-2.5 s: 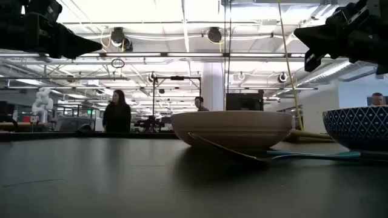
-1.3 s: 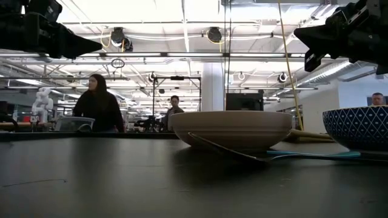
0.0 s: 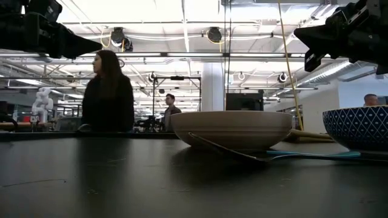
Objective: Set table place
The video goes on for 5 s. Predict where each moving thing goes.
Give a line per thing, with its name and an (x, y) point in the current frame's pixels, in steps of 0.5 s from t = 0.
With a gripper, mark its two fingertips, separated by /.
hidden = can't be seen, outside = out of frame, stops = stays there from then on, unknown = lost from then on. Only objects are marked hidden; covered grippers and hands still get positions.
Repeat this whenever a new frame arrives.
left gripper: (102, 46)/(101, 47) (102, 46)/(101, 47) (102, 46)/(101, 47) (102, 45)/(93, 51) (101, 44)/(84, 57) (101, 44)/(75, 63) (101, 24)/(76, 50) (101, 4)/(78, 33) (112, 11)/(85, 35) (116, 18)/(87, 40) (116, 21)/(88, 42)
right gripper: (295, 31)/(306, 71) (295, 31)/(306, 71) (295, 31)/(306, 71) (295, 31)/(306, 71) (295, 31)/(306, 70) (295, 31)/(306, 70) (295, 29)/(306, 65) (286, 44)/(305, 70) (296, 42)/(312, 52) (322, 77)/(312, 61) (336, 88)/(317, 65)

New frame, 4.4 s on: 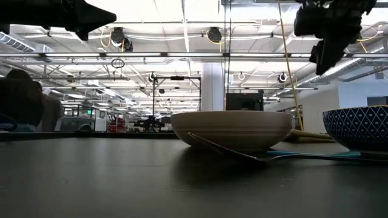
blue patterned bowl: (367, 128) (367, 128) (367, 128) (367, 128) (367, 128) (367, 128) (367, 128) (367, 128) (358, 122) (318, 97) (278, 72)
right gripper: (319, 74)/(310, 60) (334, 87)/(317, 65) (344, 91)/(318, 67) (349, 107)/(322, 83) (354, 122)/(325, 99) (355, 124)/(326, 102) (355, 127)/(324, 107) (354, 127)/(341, 122) (343, 118)/(335, 115) (307, 95)/(303, 93) (272, 72)/(270, 70)

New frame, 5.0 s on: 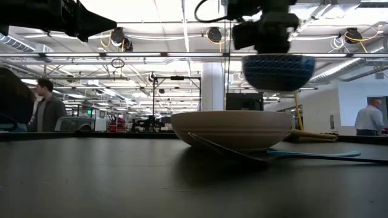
blue patterned bowl: (278, 72) (246, 89) (239, 87) (228, 94) (226, 104) (228, 111) (227, 114) (228, 120) (229, 126) stops
left gripper: (116, 24)/(88, 42) (116, 24)/(88, 42) (116, 25)/(87, 41) (116, 26)/(87, 41) (116, 26)/(87, 41) (116, 27)/(86, 41) (116, 28)/(86, 42) (116, 30)/(86, 42) (116, 31)/(85, 42) stops
right gripper: (272, 72)/(270, 70) (240, 88)/(239, 86) (230, 86)/(229, 84) (219, 96)/(219, 93) (222, 105)/(221, 103) (227, 111)/(226, 109) (227, 114)/(226, 112) (228, 119)/(227, 117) (230, 124)/(229, 122) (230, 126)/(229, 123) (230, 127)/(229, 119)

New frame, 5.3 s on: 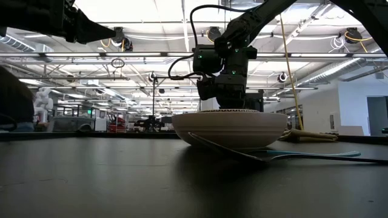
left gripper: (115, 34)/(85, 44) (115, 34)/(85, 44) (115, 34)/(85, 44) (115, 35)/(85, 44) (115, 38)/(85, 45) (116, 42)/(85, 48) (117, 46)/(85, 51) (118, 44)/(85, 51) (120, 43)/(89, 50) (131, 39)/(101, 51) (143, 32)/(114, 49)
right gripper: (230, 128)/(229, 116) (229, 124)/(227, 107) (228, 106)/(226, 88) (231, 87)/(237, 74) (237, 80)/(256, 78) (249, 72)/(269, 78) (260, 67)/(280, 77) (266, 66)/(284, 78) (275, 57)/(287, 74) stops

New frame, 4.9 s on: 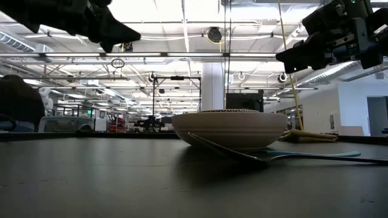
left gripper: (140, 36)/(110, 52) (153, 16)/(129, 35) (152, 24)/(124, 38) (152, 24)/(124, 39) (158, 39)/(128, 47) (169, 34)/(137, 45) (180, 23)/(146, 41) (208, 36)/(170, 47) (243, 42)/(198, 46) (258, 54)/(233, 64) (262, 79)/(253, 91)
right gripper: (276, 56)/(287, 73) (276, 56)/(287, 73) (276, 56)/(287, 73) (276, 52)/(286, 70) (275, 48)/(286, 68) (275, 48)/(286, 68) (274, 46)/(286, 68) (274, 44)/(286, 66) (275, 41)/(287, 64) (279, 35)/(290, 63) (281, 34)/(292, 63)

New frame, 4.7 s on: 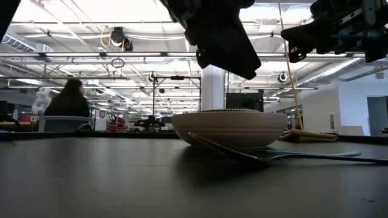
turquoise-handled fork: (281, 151) (281, 151) (281, 151) (281, 151) (282, 152) (281, 148) (276, 139) (271, 129) (236, 101) (174, 67) (148, 77)
left gripper: (259, 64)/(250, 79) (264, 89)/(255, 99) (268, 114)/(259, 120) (268, 132)/(259, 136) (266, 145)/(258, 147) (265, 150)/(260, 151) (260, 140)/(254, 142) (255, 130)/(249, 133) (223, 101)/(217, 104) (165, 67)/(158, 68) (142, 72)/(135, 72)

